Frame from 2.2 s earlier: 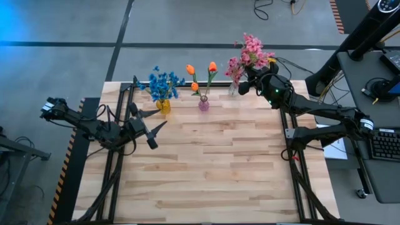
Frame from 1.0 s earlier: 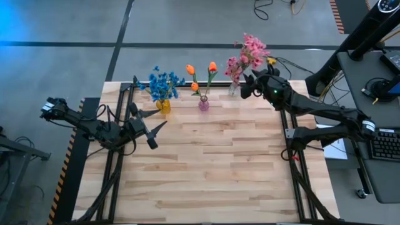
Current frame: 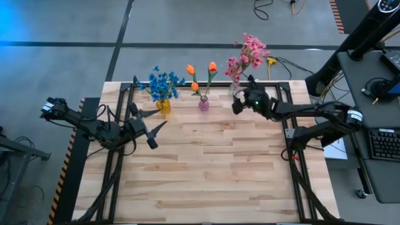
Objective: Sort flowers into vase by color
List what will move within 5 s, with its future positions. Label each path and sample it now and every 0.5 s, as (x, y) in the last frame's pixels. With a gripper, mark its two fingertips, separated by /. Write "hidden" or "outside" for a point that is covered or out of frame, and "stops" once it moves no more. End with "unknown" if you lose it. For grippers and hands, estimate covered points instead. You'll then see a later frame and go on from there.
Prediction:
robot's right gripper: (233, 95)/(242, 89) (232, 92)/(241, 87) (232, 85)/(243, 81) (232, 80)/(242, 77) (232, 80)/(240, 78) (232, 80)/(240, 78) stops

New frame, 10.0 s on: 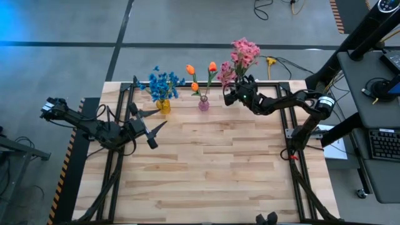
short pink flower sprig: (227, 76) (227, 76) (227, 77) (227, 77) (229, 80) (231, 83) stops
robot's right gripper: (230, 88)/(234, 86) (230, 90)/(234, 88) (232, 93)/(236, 91) (231, 95)/(236, 92) (231, 98)/(238, 94) (232, 99)/(240, 94) (237, 100)/(246, 95) (240, 103)/(246, 97) (243, 91)/(250, 81) (240, 75)/(248, 67) (237, 71)/(243, 65)

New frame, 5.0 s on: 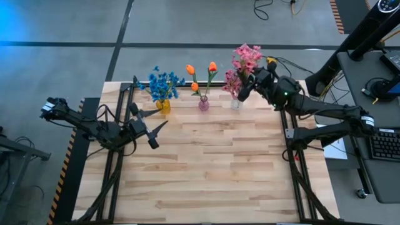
robot's left gripper: (162, 110)/(167, 120) (162, 110)/(167, 120) (162, 110)/(167, 120) (162, 110)/(167, 120) (162, 110)/(167, 120) (162, 110)/(167, 120) (162, 110)/(167, 120) (162, 110)/(167, 120) (162, 110)/(167, 120) (166, 116)/(171, 127) (170, 119)/(174, 130)
robot's right gripper: (237, 71)/(243, 65) (240, 69)/(241, 68) (242, 69)/(242, 68) (241, 70)/(242, 70) (241, 71)/(242, 71) (242, 73)/(243, 72) (242, 74)/(242, 74) (243, 74)/(243, 73) (247, 77)/(252, 73) (244, 98)/(248, 94) (239, 96)/(244, 91)

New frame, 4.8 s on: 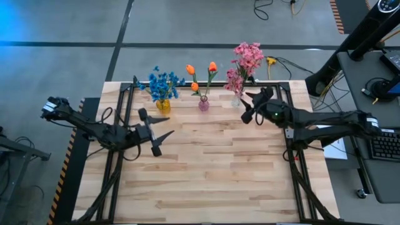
robot's left gripper: (170, 119)/(174, 130) (168, 114)/(173, 125) (167, 113)/(172, 123) (167, 113)/(172, 123) (167, 113)/(172, 123) (167, 113)/(172, 123) (167, 113)/(172, 123) (167, 113)/(172, 123) (167, 113)/(172, 123) (175, 117)/(180, 128) (185, 123)/(190, 133)
robot's right gripper: (240, 98)/(245, 93) (239, 91)/(245, 86) (239, 86)/(245, 81) (238, 83)/(242, 80) (240, 82)/(240, 82) (240, 83)/(240, 83) (240, 84)/(240, 84) (241, 84)/(241, 84) (241, 86)/(241, 86) (242, 85)/(242, 85) (241, 89)/(244, 86)

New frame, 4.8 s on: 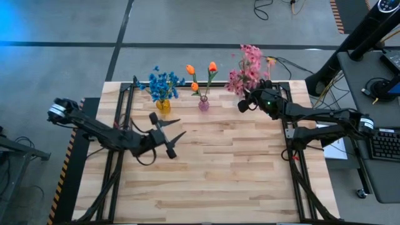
robot's left gripper: (180, 120)/(185, 130) (194, 128)/(199, 138) (214, 129)/(219, 138) (218, 130)/(223, 139) (210, 134)/(212, 145) (182, 122)/(184, 134) (177, 118)/(180, 129) (162, 119)/(163, 130) (154, 122)/(154, 133) (158, 126)/(158, 137) (158, 126)/(159, 137)
robot's right gripper: (242, 87)/(243, 86) (244, 92)/(248, 88) (251, 97)/(255, 94) (250, 98)/(253, 95) (247, 105)/(248, 102) (250, 102)/(252, 101) (246, 105)/(247, 103) (249, 113)/(250, 111) (254, 122)/(254, 119) (256, 133)/(256, 130) (252, 126)/(252, 124)

